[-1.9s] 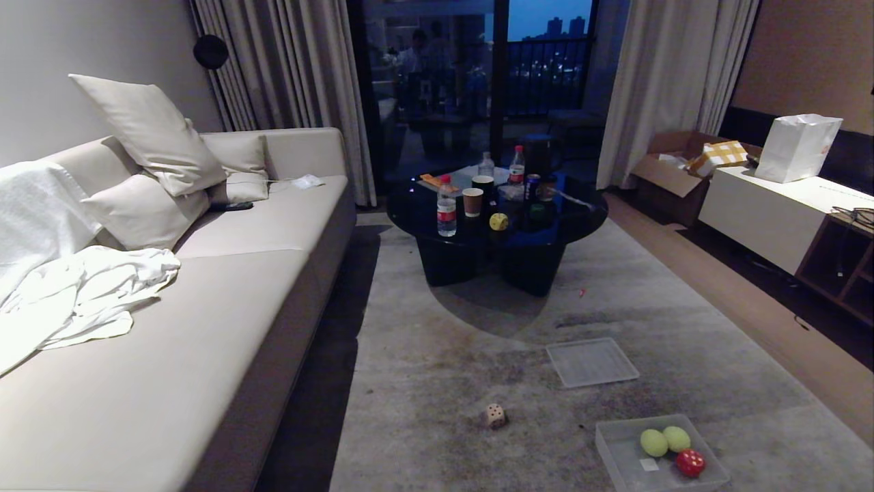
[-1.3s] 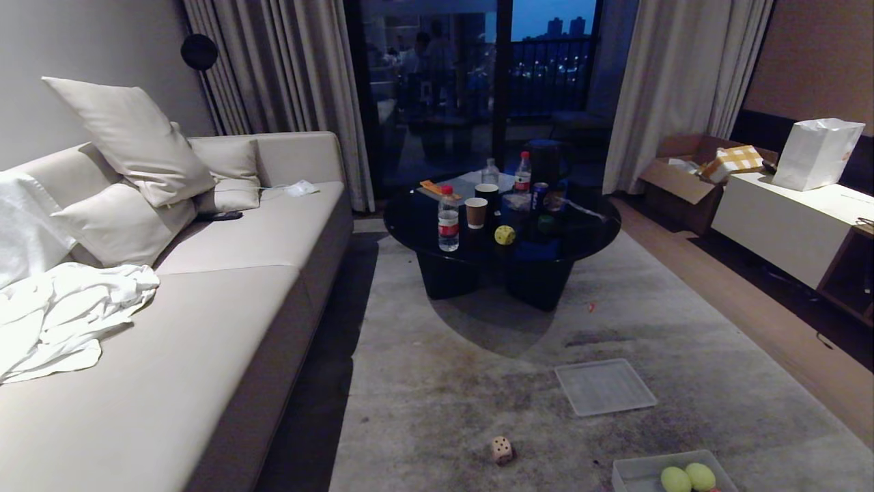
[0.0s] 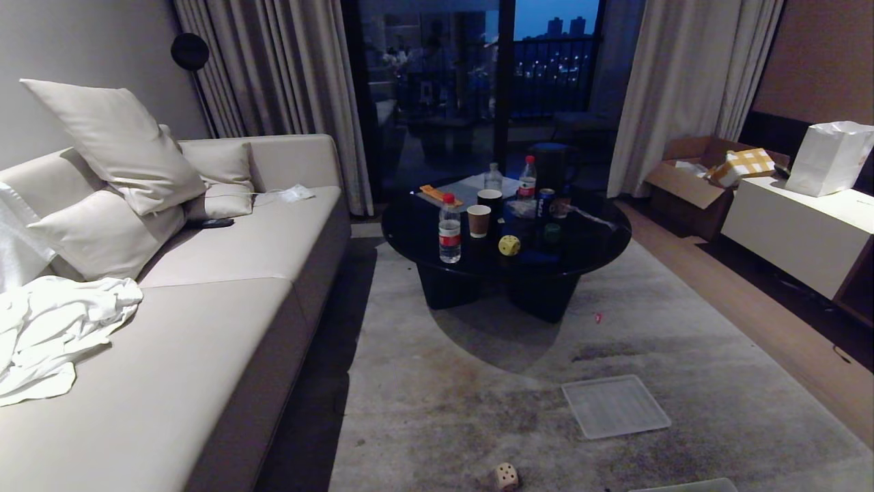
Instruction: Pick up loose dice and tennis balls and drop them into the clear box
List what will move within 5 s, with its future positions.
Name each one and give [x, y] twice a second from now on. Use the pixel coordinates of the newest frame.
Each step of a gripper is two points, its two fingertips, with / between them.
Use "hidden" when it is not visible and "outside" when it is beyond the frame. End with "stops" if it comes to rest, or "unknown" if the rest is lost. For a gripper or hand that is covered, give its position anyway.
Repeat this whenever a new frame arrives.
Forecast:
wooden die with black dots: [507, 477] [507, 477] [507, 470] [506, 449] [505, 428] [505, 407] [507, 389] [508, 371] [510, 356] [513, 340] [516, 326]

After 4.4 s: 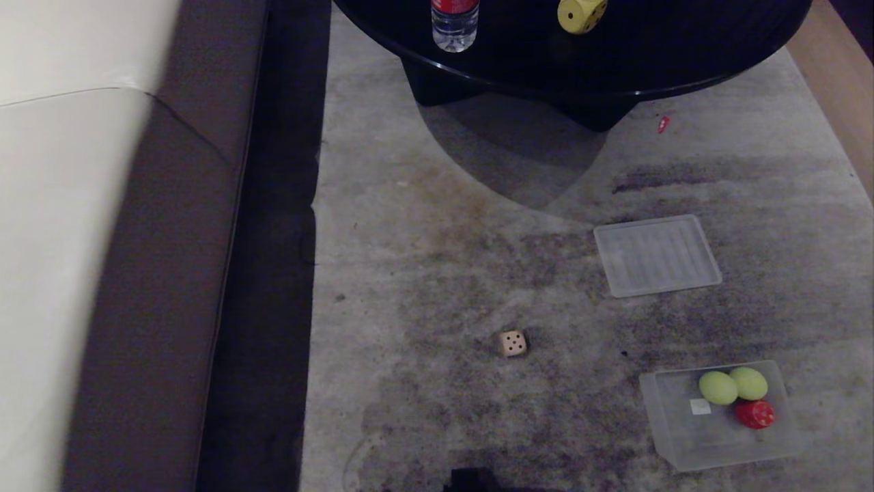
wooden die with black dots: [512, 343] [515, 328] [520, 314] [523, 308] [526, 302] stops
robot's right gripper: outside outside outside outside outside outside [779, 390]/[780, 390] [692, 329]/[693, 329] [648, 302]/[649, 301] [603, 291]/[604, 291] [570, 280]/[571, 279]

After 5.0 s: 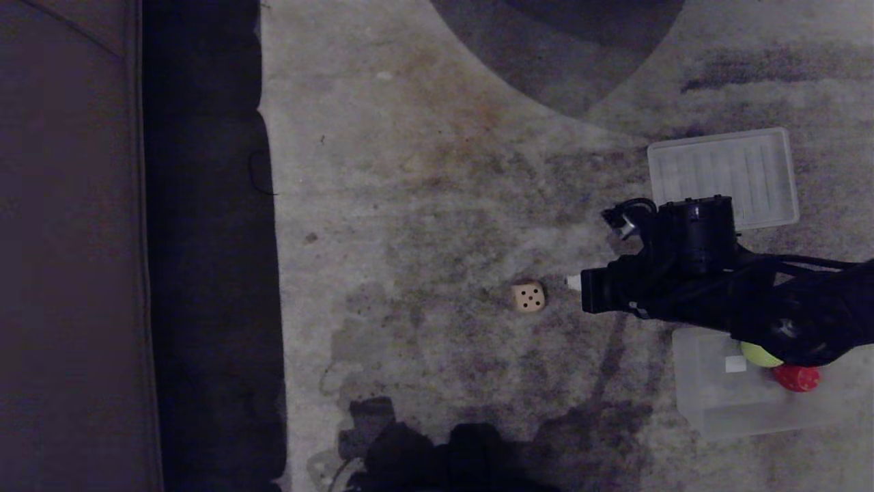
robot's right gripper: [570, 280]/[571, 279] [555, 275]/[556, 275] [542, 279]/[562, 275] [535, 288]/[573, 281] [534, 291]/[579, 283] [531, 293]/[577, 285] [524, 285]/[571, 277] [516, 288]/[563, 279] [512, 293]/[559, 285] stops

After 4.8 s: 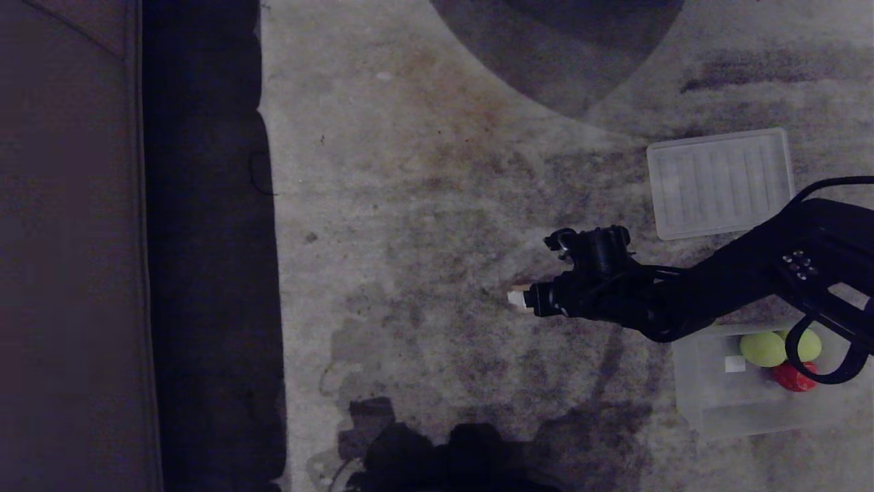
wooden die with black dots: [529, 297] [530, 297] [532, 298] [533, 298] [538, 298] [575, 279] [628, 249] [694, 285] [767, 367] [840, 448] hidden
robot's right gripper: [514, 299]/[560, 290] [520, 299]/[555, 293] [526, 298]/[549, 293] [526, 298]/[549, 293] [530, 294]/[553, 289] [563, 274]/[589, 269] [617, 240]/[646, 238] [677, 233]/[711, 231] [744, 313]/[783, 309] [828, 439]/[872, 432] outside

